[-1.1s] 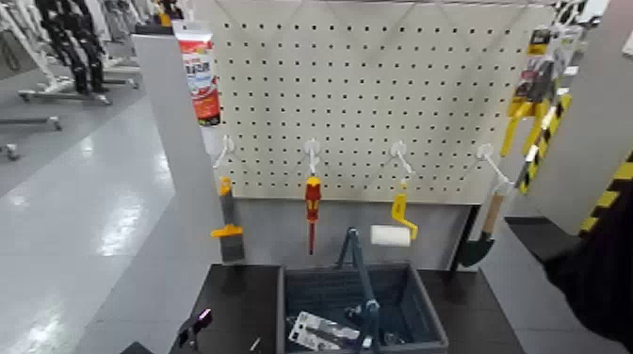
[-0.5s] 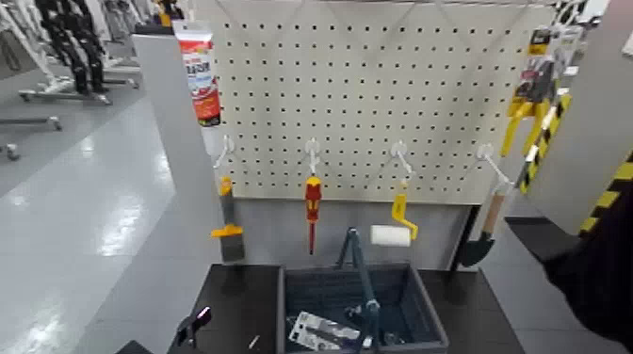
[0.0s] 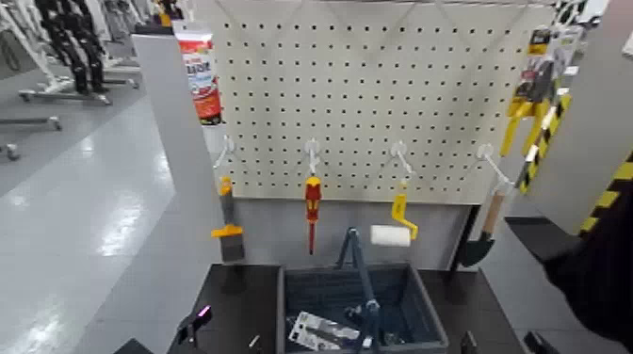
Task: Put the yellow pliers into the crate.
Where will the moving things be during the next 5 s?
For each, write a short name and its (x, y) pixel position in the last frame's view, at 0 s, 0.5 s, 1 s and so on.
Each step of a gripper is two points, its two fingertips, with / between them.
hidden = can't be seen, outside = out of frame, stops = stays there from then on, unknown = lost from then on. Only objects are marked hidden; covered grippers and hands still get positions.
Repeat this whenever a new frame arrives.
packaged yellow pliers: (535, 86) (535, 86) (535, 86) (535, 86) (535, 86) (535, 86) (535, 86) (536, 85) (537, 82) (538, 78) (542, 68)
robot's left gripper: (211, 314)/(259, 343) (212, 314)/(260, 342) (214, 311)/(261, 339) (216, 309)/(262, 337) (218, 308)/(264, 336) stops
robot's right gripper: (466, 344)/(529, 340) (501, 305)/(565, 301) (529, 263)/(594, 254) (561, 213)/(626, 203) (563, 166)/(620, 153) (553, 135)/(594, 121) (530, 118)/(558, 104) (512, 107)/(528, 97) (510, 98)/(513, 97) (509, 95)/(511, 94) (517, 78)/(519, 76)

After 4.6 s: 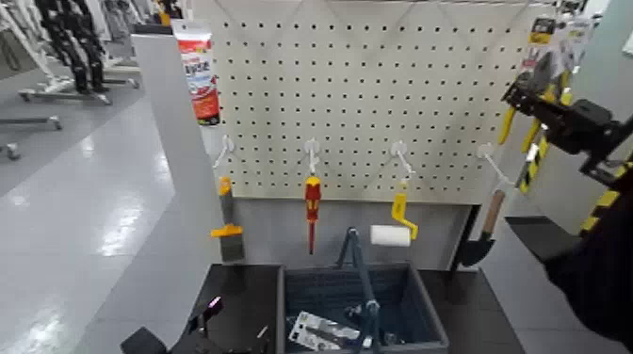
packaged yellow pliers: (538, 77) (543, 66) (499, 93) (447, 149) (411, 208) (406, 243) (405, 267) (391, 284) (354, 311) stops
robot's right gripper: (510, 93)/(512, 92) (518, 76)/(520, 74) (472, 104)/(475, 102) (408, 167)/(410, 165) (389, 220)/(391, 218) (386, 252)/(388, 251) (387, 277)/(389, 276) (385, 288)/(394, 283) (389, 291)/(412, 279) (408, 279)/(446, 263) (433, 306)/(485, 297)

